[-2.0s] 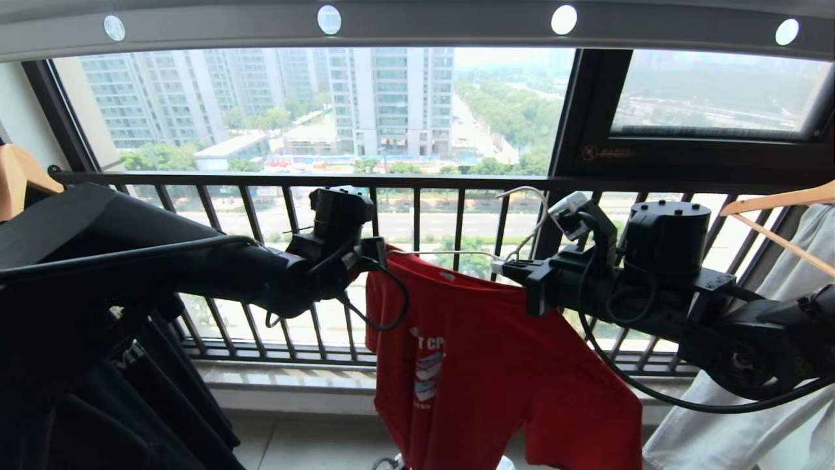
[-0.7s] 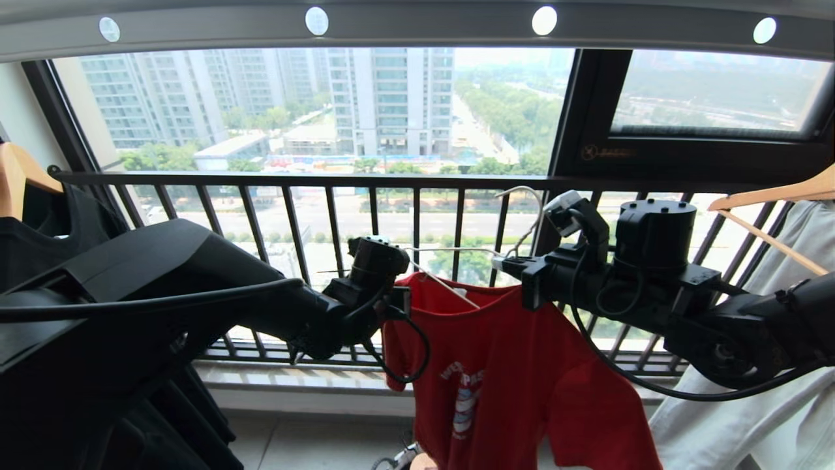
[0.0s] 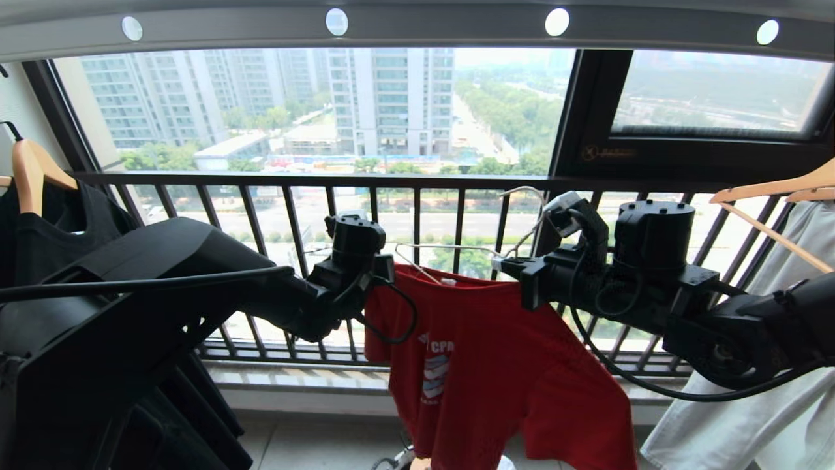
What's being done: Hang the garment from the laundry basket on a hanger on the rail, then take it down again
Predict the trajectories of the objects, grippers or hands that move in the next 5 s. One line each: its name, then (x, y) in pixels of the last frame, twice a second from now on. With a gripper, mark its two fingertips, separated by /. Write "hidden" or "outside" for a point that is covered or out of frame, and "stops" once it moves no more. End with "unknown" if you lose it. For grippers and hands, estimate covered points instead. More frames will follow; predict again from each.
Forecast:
red T-shirt: (493, 375) (499, 378) (498, 379) (498, 380) (491, 379) (484, 381) (478, 390) (472, 400) (456, 416) (416, 407) (421, 417)
white wire hanger: (504, 275) (504, 275) (504, 276) (503, 276) (501, 266) (498, 257) (496, 249) (494, 242) (494, 240) (501, 237) (510, 241)
robot's left gripper: (372, 258)/(374, 258) (374, 271)/(375, 271) (377, 273)/(379, 273) (378, 275)/(379, 275) (389, 291)/(391, 291) (393, 287)/(395, 287) (408, 288)/(410, 288) (411, 289)/(413, 289) (436, 316)/(438, 316) (442, 319)/(444, 319) (433, 331)/(435, 331)
robot's right gripper: (498, 260)/(500, 259) (498, 261)/(501, 259) (498, 263)/(500, 262) (498, 263)/(500, 262) (493, 263)/(495, 261) (491, 237)/(493, 236) (486, 224)/(489, 223) (490, 212)/(492, 211) (493, 199)/(496, 199) (500, 198)/(503, 198) (506, 201)/(509, 201)

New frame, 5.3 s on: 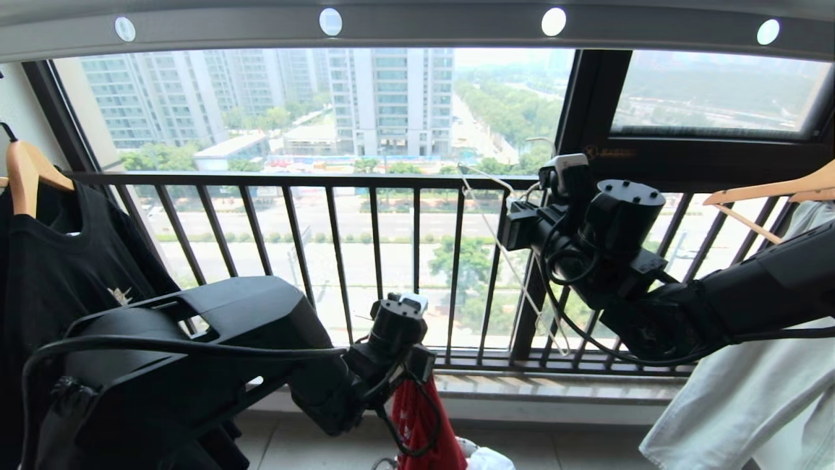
red T-shirt: (424, 424) (406, 455) stops
white wire hanger: (515, 243) (515, 243) (515, 246) (515, 257) (532, 271) (595, 277) (679, 260) (718, 234) (749, 211) (745, 201) (724, 199)
robot's left gripper: (420, 340)/(422, 341) (404, 348)/(430, 359) (400, 339)/(433, 356) (409, 328)/(411, 329) (389, 281)/(391, 282) (365, 246)/(368, 247) (345, 232)/(348, 233) (334, 223)/(336, 224) (318, 206)/(321, 207) stops
robot's right gripper: (510, 200)/(513, 200) (510, 201)/(513, 200) (510, 203)/(513, 203) (508, 218)/(511, 218) (514, 230)/(517, 229) (575, 225)/(579, 225) (664, 195)/(669, 194) (717, 151)/(722, 150) (745, 140)/(751, 139) (733, 136)/(738, 136) (708, 139)/(713, 138)

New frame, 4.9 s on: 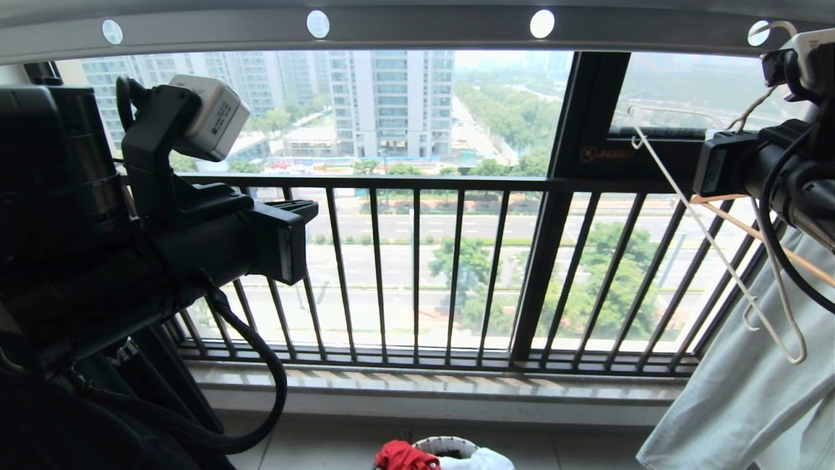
white wire hanger: (725, 198) (721, 202) (713, 199) (720, 189) (713, 188) (714, 190) (719, 193) (724, 196) (718, 202) (711, 208) (705, 212)
robot's left gripper: (315, 202)/(318, 203) (315, 204)/(318, 204) (319, 206)/(321, 207) (327, 215)/(329, 216) (357, 246)/(359, 248) (356, 294)/(359, 296) (165, 304)/(168, 304) outside outside outside outside
robot's right gripper: (713, 137)/(718, 136) (700, 148)/(705, 147) (682, 158)/(723, 151) (709, 171)/(794, 158) outside outside stops

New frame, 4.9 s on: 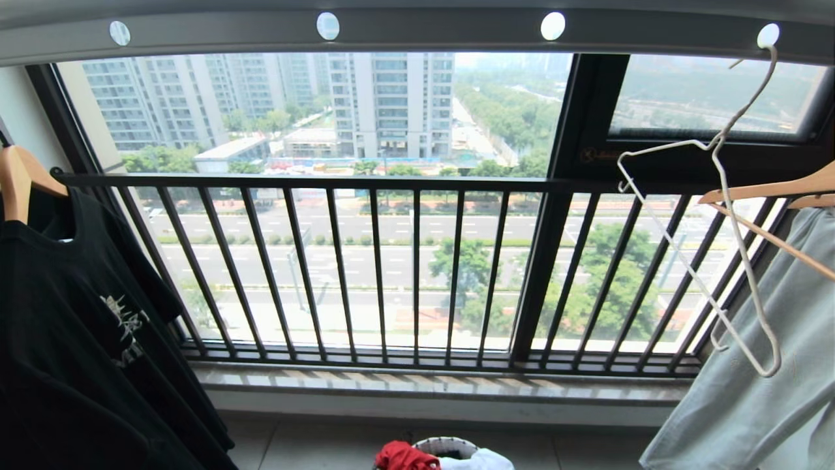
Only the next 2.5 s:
white wire hanger: (706, 213) (701, 208) (698, 204) (690, 206) (691, 201) (686, 197)

